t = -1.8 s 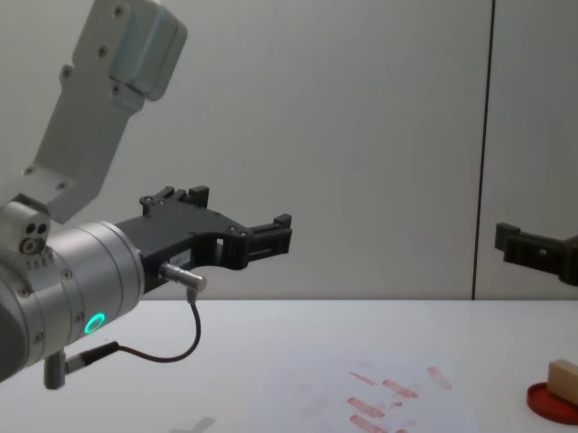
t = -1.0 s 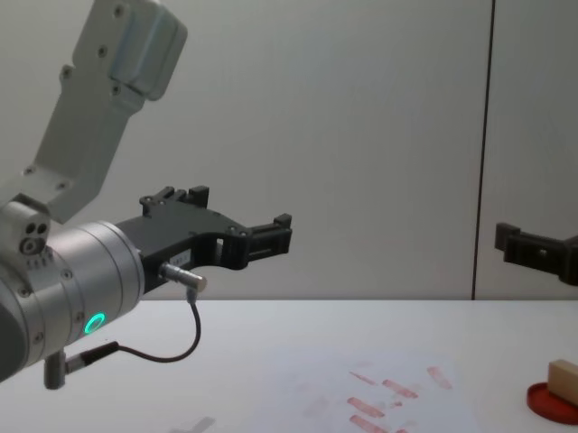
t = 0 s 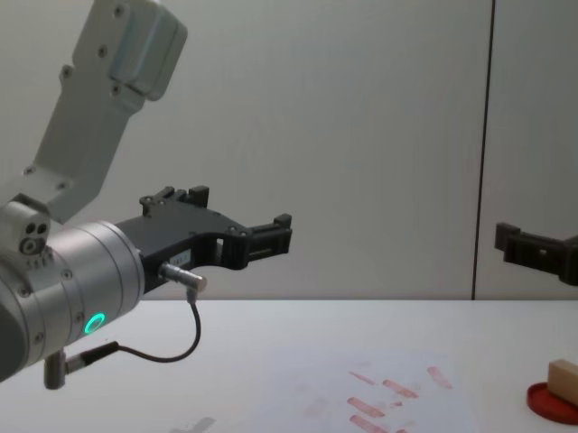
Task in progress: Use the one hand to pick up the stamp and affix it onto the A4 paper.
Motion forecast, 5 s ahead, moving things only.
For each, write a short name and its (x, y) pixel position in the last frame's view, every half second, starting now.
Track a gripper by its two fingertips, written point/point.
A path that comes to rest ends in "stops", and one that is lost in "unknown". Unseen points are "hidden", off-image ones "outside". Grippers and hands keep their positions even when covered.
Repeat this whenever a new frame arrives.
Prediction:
robot's right gripper: (497, 234)/(576, 220) (510, 255)/outside (545, 293)/outside (560, 296)/outside (567, 316)/outside (557, 332)/outside (546, 345)/outside (533, 359)/outside (528, 368)/outside (525, 371)/outside (537, 371)/(576, 367)

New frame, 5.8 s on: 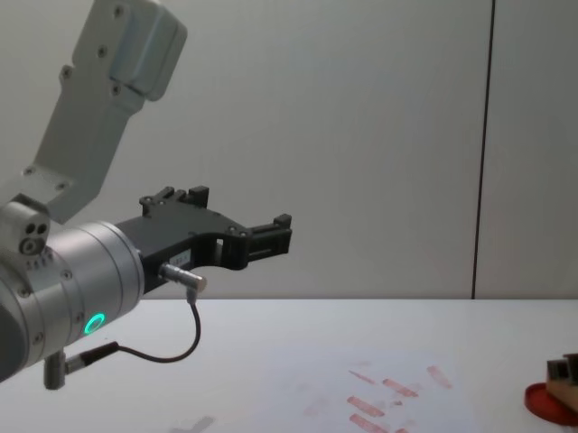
wooden block stamp: (568, 387) (565, 378) (562, 370) (563, 370) (564, 372) (566, 372) (569, 376) (569, 384) (567, 388) (564, 389) (560, 382)
round red ink pad: (559, 404) (558, 405) (557, 406) (556, 406) (556, 406) (556, 406) (556, 406) (556, 406) (555, 406) (552, 407) (547, 405)
robot's right gripper: (551, 369)/(567, 368) (550, 371)/(566, 369) (542, 355)/(558, 353) (542, 345)/(557, 343) (544, 356)/(560, 354) (549, 356)/(564, 354) (552, 362)/(567, 360) (552, 371)/(567, 369) (549, 377)/(564, 374) (546, 380)/(561, 377) (540, 369)/(555, 366)

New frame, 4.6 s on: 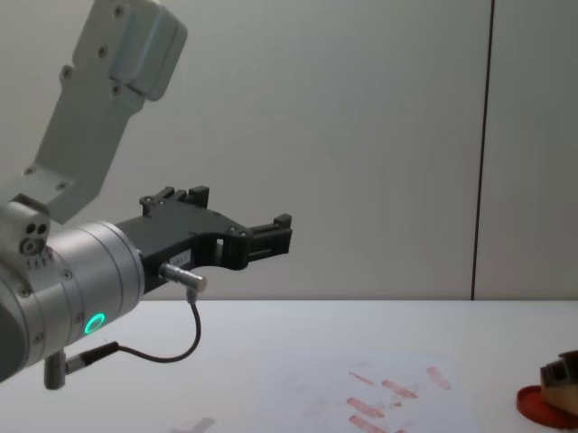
wooden block stamp: (564, 390) (559, 380) (550, 373) (547, 386) (546, 386) (536, 365) (501, 315) (462, 308) (435, 317) (416, 322) (396, 328)
round red ink pad: (552, 407) (546, 404) (546, 404) (546, 405) (545, 406) (538, 401) stops
robot's right gripper: (545, 379)/(560, 377) (538, 364)/(553, 362) (529, 358)/(544, 355) (527, 375)/(542, 372) (527, 381)/(542, 379) (516, 348)/(530, 345) (484, 295)/(497, 291) (440, 292)/(451, 287) (412, 305)/(423, 299) (398, 307)/(408, 301) (375, 321)/(385, 313)

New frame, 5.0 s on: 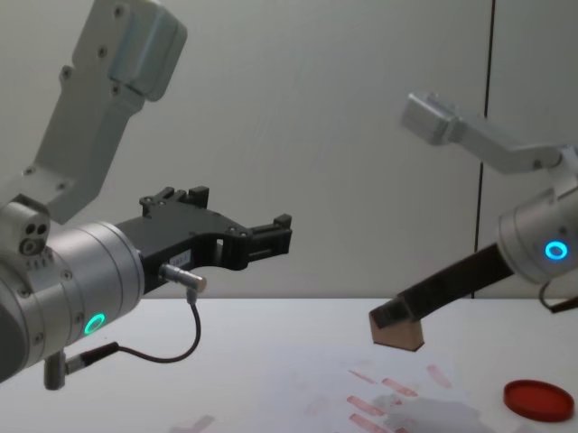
wooden block stamp: (396, 328) (382, 350) (375, 360) (364, 349) (354, 343) (358, 335) (360, 332) (361, 342) (362, 354) (363, 366) (364, 376)
robot's right gripper: (375, 321)/(385, 313) (359, 343)/(370, 335) (355, 354)/(366, 346) (343, 341)/(354, 333) (333, 334)/(344, 327) (338, 325)/(349, 319) (341, 322)/(352, 315) (341, 335)/(352, 329) (339, 347)/(349, 339) (341, 360)/(351, 352) (344, 370)/(354, 362)

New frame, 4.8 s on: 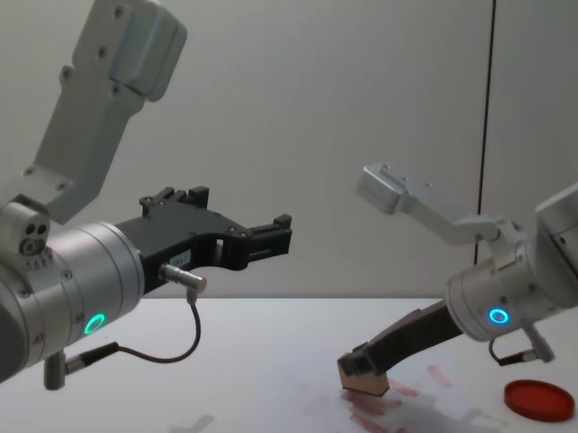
wooden block stamp: (363, 373) (366, 379) (369, 383) (372, 386) (375, 388) (376, 389) (379, 382) (381, 360) (389, 320) (432, 310) (494, 321)
robot's right gripper: (343, 367)/(353, 359) (346, 373)/(356, 364) (351, 379)/(361, 371) (355, 384)/(365, 375) (358, 386)/(368, 377) (361, 389)/(371, 380) (361, 386)/(372, 378) (363, 353)/(373, 345) (368, 309)/(380, 303) (416, 300)/(427, 294) (479, 312)/(492, 305)

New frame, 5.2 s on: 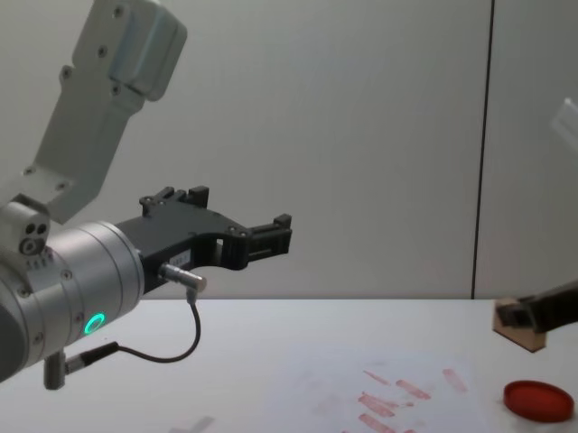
wooden block stamp: (519, 326) (554, 340) (566, 362) (567, 369) (564, 374) (564, 379) (564, 383) stops
robot's right gripper: (501, 315)/(515, 309) (538, 330)/(553, 326) (550, 351)/(565, 347) (549, 356)/(564, 353) (546, 363)/(561, 359) (539, 370)/(564, 363) (524, 376)/(576, 360) (509, 346)/(571, 328) (478, 285)/(539, 266) (425, 238)/(484, 216) (399, 216)/(458, 193)

